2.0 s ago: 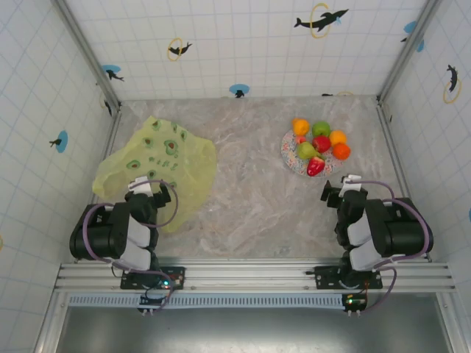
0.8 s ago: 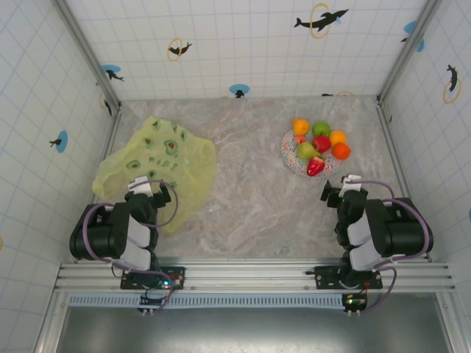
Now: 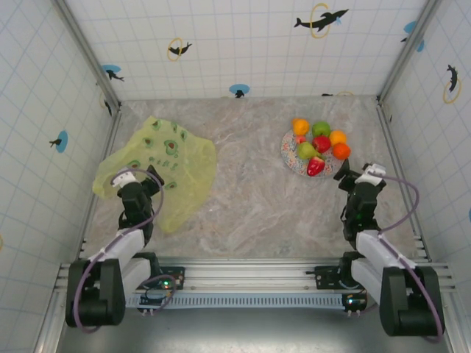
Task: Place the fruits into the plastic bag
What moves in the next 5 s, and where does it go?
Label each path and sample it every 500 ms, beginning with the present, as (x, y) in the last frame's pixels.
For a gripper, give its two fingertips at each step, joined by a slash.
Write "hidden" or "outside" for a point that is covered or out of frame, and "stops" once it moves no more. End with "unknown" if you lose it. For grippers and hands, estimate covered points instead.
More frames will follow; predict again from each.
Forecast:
yellow-green plastic bag: (162, 171) (162, 171) (177, 164) (183, 161) (187, 162) (193, 164) (198, 164) (201, 166) (207, 170) (212, 174) (214, 173)
robot's left gripper: (130, 180)/(151, 166) (151, 207)/(167, 190) (206, 193)/(223, 186) (189, 180)/(211, 175) (166, 169)/(190, 162) (180, 157)/(203, 161) (191, 165)/(211, 181) (199, 167)/(206, 171) (212, 136)/(212, 136) (215, 145)/(215, 145) (220, 148)/(220, 148)
robot's right gripper: (347, 159)/(373, 170) (303, 156)/(329, 159) (282, 162)/(305, 162) (227, 206)/(243, 191) (220, 199)/(224, 196) (240, 173)/(240, 173) (248, 167)/(248, 167) (248, 164)/(248, 164) (245, 137)/(252, 135) (262, 151)/(278, 143) (233, 201)/(241, 196)

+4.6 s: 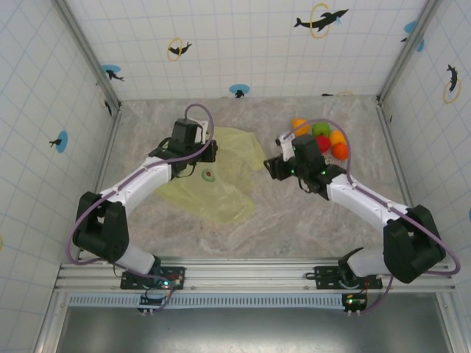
yellow-green plastic bag: (213, 174) (215, 173) (215, 172) (213, 173) (212, 174) (212, 174) (212, 174) (212, 174) (214, 174) (220, 174) (224, 175)
large red strawberry: hidden hidden (316, 165) hidden hidden hidden (315, 166) (315, 166) hidden (261, 186) (248, 194)
robot's left gripper: (216, 148)/(216, 148) (220, 149)/(220, 149) (223, 150)/(223, 150) (219, 152)/(219, 152) (219, 153)/(219, 153) (220, 153)/(220, 153) (220, 153)/(220, 153) (220, 153)/(220, 153) (222, 152)/(222, 152) (227, 149)/(227, 149) (228, 150)/(228, 150)
robot's right gripper: (264, 162)/(280, 156) (222, 207)/(228, 201) (241, 181)/(251, 176) (250, 183)/(262, 174) (296, 160)/(316, 163) (306, 159)/(326, 166) (307, 161)/(325, 165) (310, 164)/(324, 167) (304, 165)/(319, 166) (253, 196)/(263, 185) (241, 201)/(249, 189)

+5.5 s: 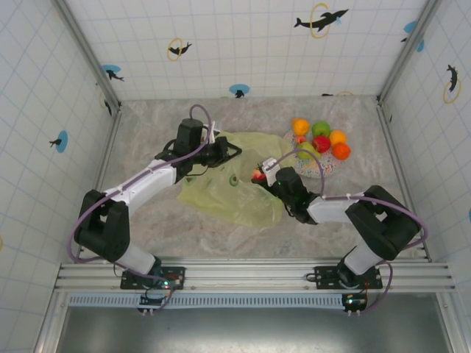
yellow-green plastic bag: (237, 179) (238, 177) (237, 176) (228, 175) (221, 174) stops
large red strawberry: (259, 176) (250, 170) (234, 173) (220, 171) (211, 168) (210, 168) stops
robot's left gripper: (241, 151)/(241, 151) (246, 151)/(246, 151) (246, 152)/(246, 152) (234, 152)/(234, 152) (227, 152)/(227, 152) (226, 153)/(226, 153) (224, 153)/(224, 153) (222, 151)/(222, 151) stops
robot's right gripper: (253, 180)/(265, 172) (241, 173)/(253, 173) (230, 164)/(246, 166) (239, 179)/(253, 174) (248, 184)/(259, 175) (279, 159)/(298, 152) (287, 144)/(307, 138) (290, 149)/(309, 141) (291, 158)/(308, 146) (295, 159)/(309, 146) (297, 158)/(311, 146)

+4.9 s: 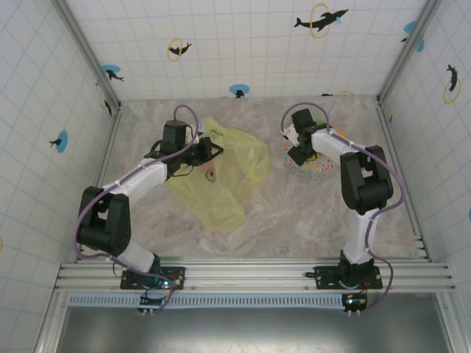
green pear: (307, 153) (307, 154) (308, 155) (284, 165) (249, 180) (234, 175) (231, 163) stops
robot's right gripper: (297, 158)/(311, 145) (298, 159)/(311, 147) (298, 159)/(309, 149) (285, 162)/(297, 154) (238, 191)/(246, 180) (226, 182)/(234, 171) (222, 163)/(232, 153) (221, 159)/(233, 150) (216, 159)/(233, 147) (226, 173)/(243, 159) (231, 176)/(241, 167)

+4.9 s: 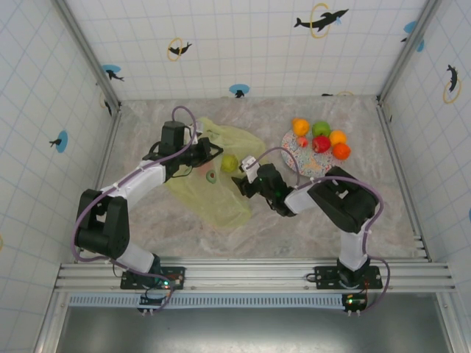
robot's right gripper: (233, 178)/(245, 168) (218, 161)/(226, 156) (225, 175)/(235, 168) (248, 177)/(263, 168) (291, 153)/(313, 151) (294, 135)/(314, 134) (290, 139)/(308, 135) (293, 141)/(307, 136) (294, 142)/(307, 138) (295, 141)/(306, 138) (293, 145)/(302, 142)

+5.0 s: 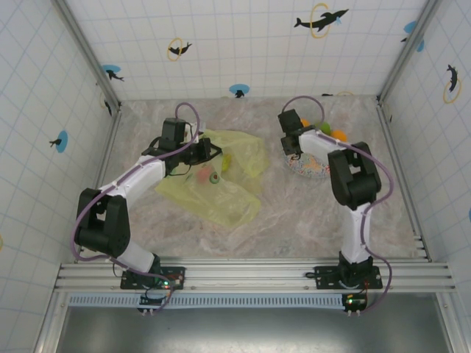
small pinkish-red fruit: hidden hidden (235, 182) (222, 185) (214, 187) stops
robot's right gripper: (293, 145)/(302, 141) (263, 172)/(272, 168) (228, 186)/(235, 179) (212, 180)/(219, 175) (205, 180)/(216, 173) (216, 187)/(229, 177) (237, 183)/(252, 174) (254, 183)/(270, 173) (289, 161)/(311, 157) (330, 145)/(355, 149) (335, 146)/(358, 150)

